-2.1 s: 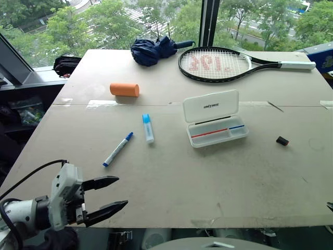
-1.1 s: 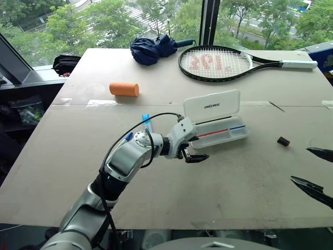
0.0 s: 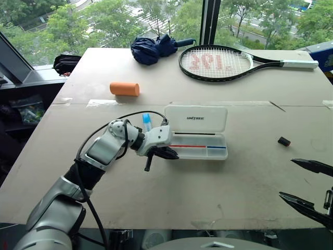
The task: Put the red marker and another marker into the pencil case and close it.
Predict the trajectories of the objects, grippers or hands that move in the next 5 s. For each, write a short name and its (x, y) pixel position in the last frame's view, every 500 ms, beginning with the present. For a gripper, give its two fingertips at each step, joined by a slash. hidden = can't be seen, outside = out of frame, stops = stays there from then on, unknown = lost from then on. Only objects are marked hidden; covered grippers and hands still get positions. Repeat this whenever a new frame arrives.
white marker with dark blue cap: hidden hidden hidden (124, 147) (151, 141) (191, 140) (199, 141) stops
light blue highlighter: (148, 128) (148, 128) (148, 128) (148, 128) (148, 128) (148, 128) (148, 128) (148, 128) (150, 127) (154, 128) (169, 140)
left gripper: (177, 154)/(179, 158) (182, 150)/(182, 161) (154, 142)/(160, 157) (122, 139)/(133, 144) (152, 137)/(156, 141) (192, 136)/(194, 142) (194, 129)/(198, 140) (173, 123)/(182, 134) (146, 122)/(159, 123) (153, 123)/(160, 125) (171, 133)/(175, 141)
right gripper: (290, 159)/(279, 192) (286, 157)/(276, 191) (271, 154)/(265, 190) (254, 152)/(252, 189) (268, 154)/(262, 189) (291, 158)/(279, 190) (293, 159)/(280, 190) (289, 154)/(277, 186) (285, 146)/(275, 178) (288, 147)/(279, 179) (293, 153)/(281, 185)

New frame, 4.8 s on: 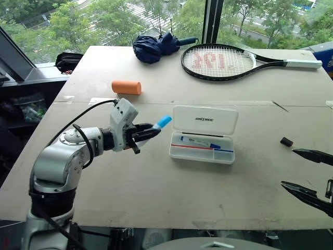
light blue highlighter: (153, 132) (194, 152) (191, 153) stops
small black and red eraser: (284, 141) (284, 141) (284, 141) (284, 141) (284, 141) (279, 143) (237, 147) (223, 155) stops
left gripper: (155, 125)/(161, 130) (196, 146)/(197, 156) (194, 147)/(194, 157) (195, 135)/(195, 159) (194, 139)/(196, 172) (188, 142)/(192, 175) (170, 153)/(173, 186) (166, 153)/(169, 187) (159, 154)/(165, 186) (154, 148)/(164, 178) (151, 152)/(163, 180)
right gripper: (292, 150)/(281, 182) (295, 158)/(281, 189) (296, 161)/(282, 193) (297, 157)/(282, 188) (285, 141)/(280, 153) (276, 140)/(275, 146) (232, 145)/(231, 149) (221, 146)/(221, 157) (235, 128)/(235, 133) (227, 106)/(226, 109) (216, 120)/(214, 123)

